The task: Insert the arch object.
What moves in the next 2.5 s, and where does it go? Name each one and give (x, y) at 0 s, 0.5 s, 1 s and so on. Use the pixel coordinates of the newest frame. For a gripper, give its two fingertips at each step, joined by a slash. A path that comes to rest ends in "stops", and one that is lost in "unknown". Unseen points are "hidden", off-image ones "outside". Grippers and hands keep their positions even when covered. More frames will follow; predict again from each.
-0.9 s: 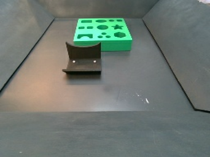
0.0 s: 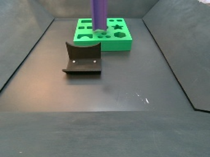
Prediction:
purple arch peg: (99, 10) (92, 14) (86, 17) (85, 19) (86, 21) (87, 24)
robot gripper: outside (78, 4)/(98, 4) (75, 4)/(95, 5) (73, 7)/(94, 7) (75, 12)/(95, 12) (76, 16)/(96, 16)

